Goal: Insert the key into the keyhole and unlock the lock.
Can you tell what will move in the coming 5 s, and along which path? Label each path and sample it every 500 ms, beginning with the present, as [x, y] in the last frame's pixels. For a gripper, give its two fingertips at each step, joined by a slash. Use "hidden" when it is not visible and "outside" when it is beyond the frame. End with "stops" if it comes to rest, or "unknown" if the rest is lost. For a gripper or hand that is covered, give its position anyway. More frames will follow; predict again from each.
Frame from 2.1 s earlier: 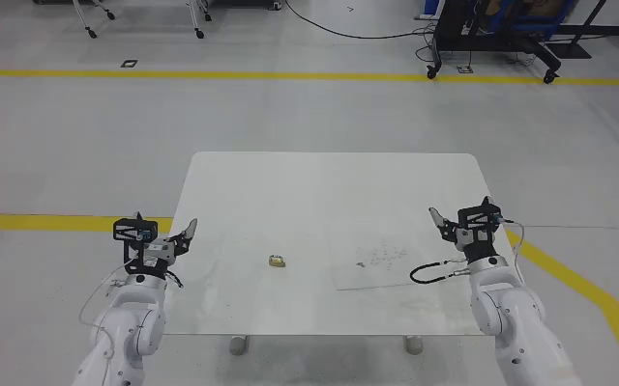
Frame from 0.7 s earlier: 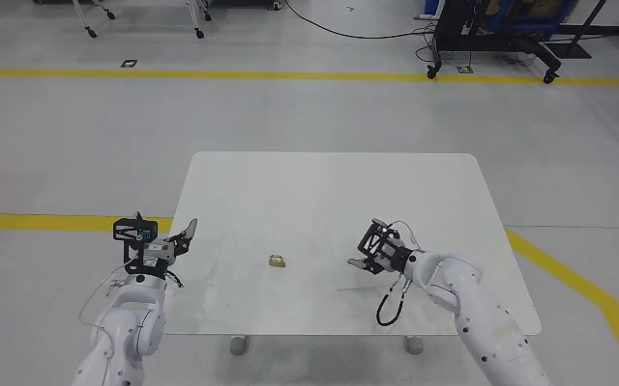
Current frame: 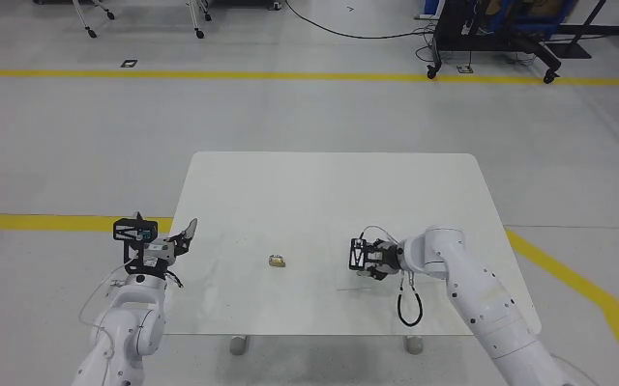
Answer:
small silver key: hidden hidden hidden hidden [357, 252] [357, 252] [357, 252] [357, 252] [357, 252] [347, 238] [339, 228]
robot's left gripper: [138, 215]/[200, 222] [138, 215]/[200, 222] [138, 215]/[200, 222] [138, 215]/[200, 222] [138, 215]/[200, 222] [207, 187]/[261, 218] [305, 192]/[335, 238] [312, 200]/[338, 243] [290, 170]/[328, 206] [210, 200]/[257, 224] [210, 199]/[257, 223]
robot's right gripper: [359, 278]/[361, 247] [359, 260]/[359, 260] [359, 258]/[359, 258] [359, 258]/[359, 258] [356, 251]/[356, 250] [356, 251]/[356, 250] [356, 251]/[356, 250] [356, 251]/[356, 250] [356, 251]/[356, 250] [347, 239]/[348, 238] [340, 225]/[340, 224]

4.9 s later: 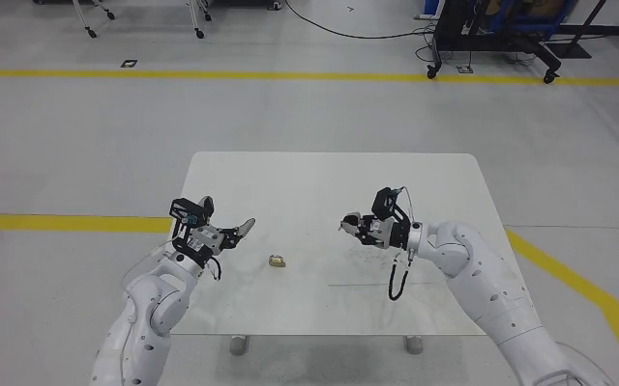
small silver key: [340, 227] [332, 234] [323, 218] [313, 229] [308, 235] [308, 237] [309, 241] [312, 248] [316, 259] [322, 278] [322, 279]
robot's left gripper: [210, 199]/[257, 223] [248, 214]/[267, 233] [287, 236]/[275, 246] [301, 236]/[302, 241] [304, 235]/[305, 237] [307, 237]/[307, 237] [308, 240]/[308, 240] [303, 231]/[303, 231] [312, 266]/[312, 267] [318, 280]/[318, 280] [318, 282]/[318, 282]
robot's right gripper: [340, 225]/[340, 224] [332, 230]/[332, 229] [326, 212]/[326, 212] [315, 222]/[315, 222] [309, 231]/[309, 231] [307, 233]/[307, 233] [314, 233]/[309, 231] [324, 235]/[312, 232] [334, 254]/[337, 244] [327, 281]/[328, 270] [324, 282]/[325, 275]

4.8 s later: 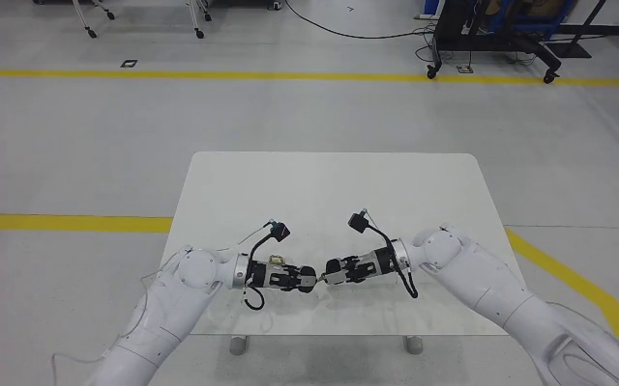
brass padlock: [277, 261] [277, 261] [277, 261] [277, 261] [277, 261] [277, 261] [278, 261] [279, 262] [283, 262] [290, 258] [299, 245]
small silver key: [322, 278] [323, 280] [324, 272] [363, 232] [373, 224] [372, 225] [372, 225] [372, 225] [372, 225] [366, 222] [352, 214]
robot's left gripper: [318, 281]/[318, 282] [318, 283]/[318, 283] [316, 273]/[318, 275] [306, 269]/[316, 279] [269, 222]/[298, 259] [265, 240]/[291, 280] [270, 247]/[291, 282] [280, 260]/[286, 270] [282, 263]/[283, 264] [296, 242]/[296, 242] [300, 229]/[301, 229]
robot's right gripper: [326, 281]/[327, 273] [322, 282]/[322, 279] [321, 277]/[321, 277] [370, 230]/[369, 230] [374, 226]/[374, 226] stops

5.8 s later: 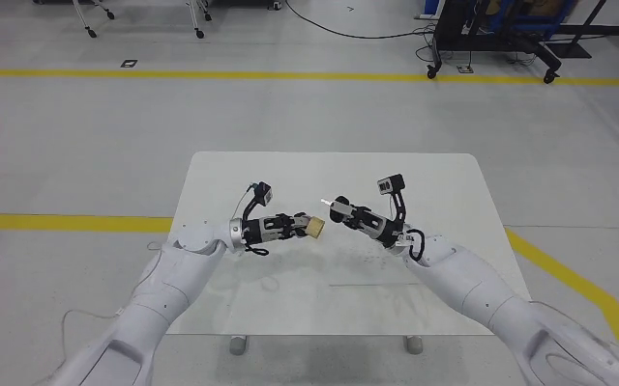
brass padlock: [311, 226] [312, 225] [312, 224] [315, 220] [317, 216] [316, 213] [315, 213] [314, 214] stops
small silver key: [328, 203] [326, 197] [325, 192] [333, 195] [341, 198] [341, 199] [338, 209] [331, 222] stops
robot's left gripper: [312, 221]/[312, 221] [312, 219]/[312, 219] [313, 220]/[313, 220] [303, 210]/[303, 210] [319, 219]/[319, 218] [325, 207]/[325, 207] [318, 209]/[318, 209] [321, 212]/[321, 211] stops
robot's right gripper: [331, 203]/[331, 203] [309, 213]/[309, 213] [327, 192]/[327, 192] [316, 203]/[316, 203] [327, 200]/[327, 200] [345, 199]/[345, 199] [338, 204]/[338, 204] [333, 233]/[333, 233] [326, 225]/[326, 224] stops

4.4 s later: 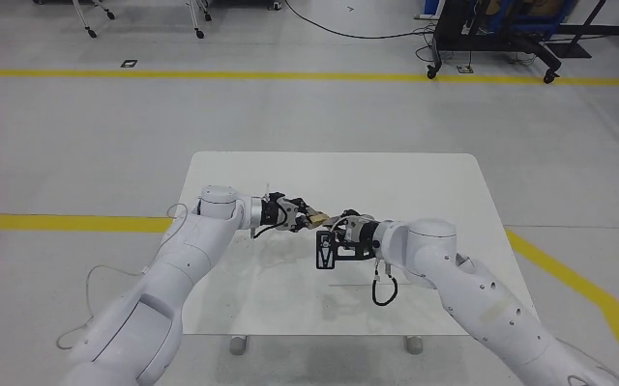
brass padlock: [316, 217] [317, 217] [317, 218] [317, 214] [316, 203] [314, 192] [315, 193] [316, 195] [317, 195] [318, 195] [318, 202]
small silver key: [328, 225] [328, 225] [327, 226] hidden hidden [318, 202] [320, 203] [321, 204] [324, 203] [327, 203] [325, 212]
robot's left gripper: [324, 215]/[324, 215] [324, 215]/[324, 215] [325, 217]/[325, 216] [325, 215]/[326, 214] [320, 193]/[320, 192] [320, 185]/[320, 184] stops
robot's right gripper: [327, 225]/[327, 224] [331, 223]/[331, 223] [329, 224]/[329, 223] [325, 224]/[325, 212] [326, 242]/[333, 185] [310, 236]/[339, 183] [312, 213]/[323, 198] [317, 208]/[320, 204] [322, 205]/[323, 204] [328, 203]/[328, 203] [364, 197]/[380, 177]

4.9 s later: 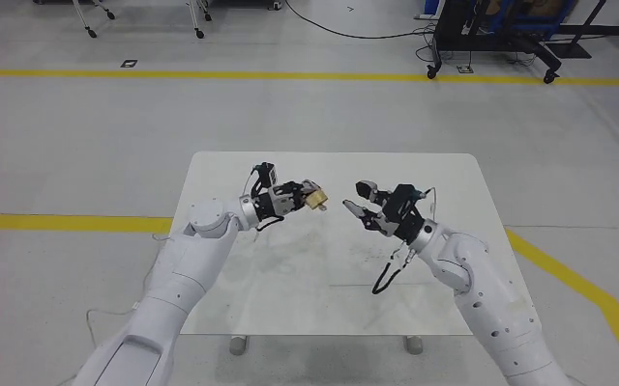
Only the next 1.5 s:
brass padlock: [314, 197] [331, 223] [341, 241] [339, 246]
small silver key: [322, 207] [336, 235] [344, 254] [344, 258]
robot's left gripper: [320, 186]/[320, 186] [337, 214]/[337, 214] [343, 245]/[352, 239] [333, 247]/[363, 223]
robot's right gripper: [342, 204]/[357, 184] [404, 204]/[445, 167] stops

